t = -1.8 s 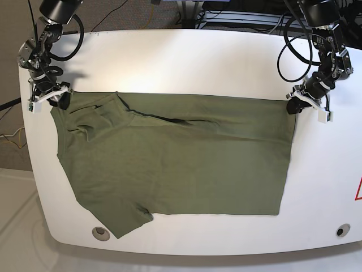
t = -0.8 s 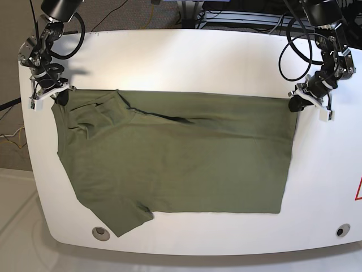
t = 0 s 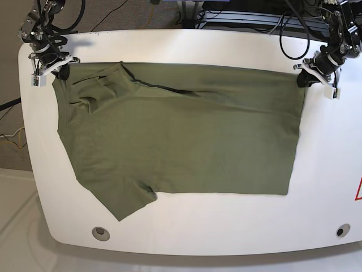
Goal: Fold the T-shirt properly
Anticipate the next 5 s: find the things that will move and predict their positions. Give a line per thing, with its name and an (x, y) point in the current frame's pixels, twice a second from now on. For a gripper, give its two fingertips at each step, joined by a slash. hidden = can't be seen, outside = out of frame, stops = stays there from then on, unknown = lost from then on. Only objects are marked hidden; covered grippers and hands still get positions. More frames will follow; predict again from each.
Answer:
olive green T-shirt: (177, 131) (179, 116) (178, 113) stops
robot's left gripper: (303, 86)/(302, 86) (305, 70)/(304, 70) (306, 67)/(305, 67) (306, 67)/(305, 67) (311, 68)/(298, 66) (312, 66)/(299, 64) (310, 66)/(299, 64) (312, 78)/(300, 76) (321, 101)/(307, 99) (323, 163)/(307, 160) (323, 168)/(308, 168)
robot's right gripper: (64, 79)/(64, 78) (66, 63)/(65, 63) (66, 58)/(65, 58) (66, 59)/(65, 59) (70, 58)/(59, 57) (62, 56)/(52, 54) (64, 62)/(53, 60) (58, 69)/(48, 66) (43, 94)/(31, 93) (60, 151)/(46, 151) (80, 160)/(68, 159)

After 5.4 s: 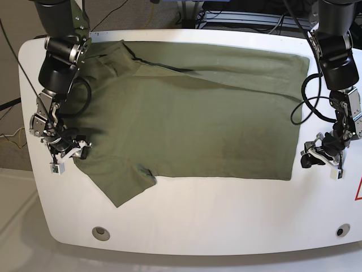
robot's left gripper: (319, 166)/(306, 167) (317, 165)/(305, 167) (317, 163)/(304, 164) (314, 157)/(301, 159) (305, 158)/(292, 159) (305, 158)/(293, 160) (299, 159)/(288, 161) (293, 158)/(293, 158) (294, 158)/(293, 158) (298, 164)/(298, 164) (302, 165)/(302, 165)
robot's right gripper: (85, 158)/(74, 156) (85, 157)/(74, 156) (86, 156)/(76, 154) (86, 155)/(76, 154) (86, 157)/(75, 155) (86, 157)/(75, 155) (86, 157)/(75, 155) (82, 155)/(81, 155) (82, 155)/(81, 155) (80, 154)/(80, 154) (73, 151)/(72, 151)

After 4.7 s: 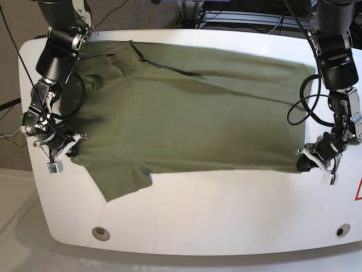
olive green T-shirt: (180, 112) (179, 105) (180, 101) (181, 94) (182, 90) stops
robot's left gripper: (301, 170)/(300, 170) (305, 154)/(304, 154) (306, 148)/(306, 148) (311, 140)/(310, 140) (318, 126)/(317, 126) (315, 117)/(314, 117) (319, 112)/(310, 110) (326, 117)/(314, 114) (326, 120)/(313, 117) (326, 117)/(312, 114) (326, 121)/(313, 117)
robot's right gripper: (75, 155)/(74, 155) (73, 145)/(73, 145) (73, 142)/(73, 142) (72, 129)/(72, 129) (77, 111)/(77, 111) (81, 98)/(80, 98) (81, 97)/(80, 97) (85, 94)/(71, 98) (82, 102)/(69, 105) (79, 111)/(68, 114) (89, 123)/(76, 126)

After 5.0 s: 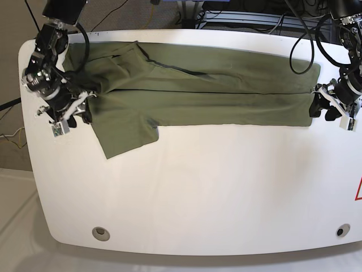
robot's right gripper: (89, 123)/(76, 126) (105, 144)/(93, 146) (113, 152)/(102, 152) (114, 152)/(104, 152) (115, 150)/(115, 150) (105, 160)/(104, 160) (111, 137)/(110, 137) (118, 110)/(117, 110) (122, 89)/(122, 89) (134, 76)/(127, 80) (130, 69)/(129, 70)

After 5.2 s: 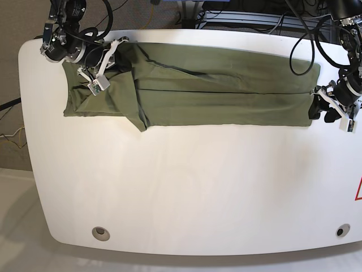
robot's left gripper: (325, 123)/(312, 120) (326, 123)/(312, 120) (326, 123)/(312, 120) (326, 123)/(313, 120) (327, 123)/(314, 120) (335, 123)/(314, 119) (329, 119)/(313, 116) (327, 120)/(319, 118) (329, 122)/(313, 120) (329, 118)/(311, 117) (323, 115)/(311, 114)
robot's right gripper: (129, 70)/(129, 71) (134, 67)/(123, 74) (136, 76)/(121, 86) (137, 85)/(122, 94) (132, 95)/(116, 105) (128, 100)/(112, 110) (133, 96)/(117, 106) (129, 97)/(114, 106) (114, 105)/(113, 106) (120, 102)/(113, 105) (121, 101)/(111, 105)

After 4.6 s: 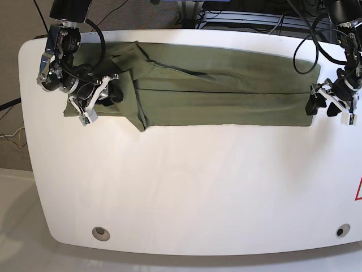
olive green T-shirt: (188, 85) (188, 85) (188, 85) (188, 85) (188, 85) (188, 85) (185, 85) (181, 86) (175, 85) (171, 85) (159, 84)
robot's left gripper: (329, 117)/(311, 116) (323, 117)/(311, 116) (324, 111)/(307, 111) (319, 112)/(302, 111) (318, 114)/(305, 114) (311, 115)/(296, 114) (302, 111)/(301, 111) (289, 114)/(288, 114) (276, 109)/(275, 108) (270, 112)/(269, 112) (232, 107)/(231, 106)

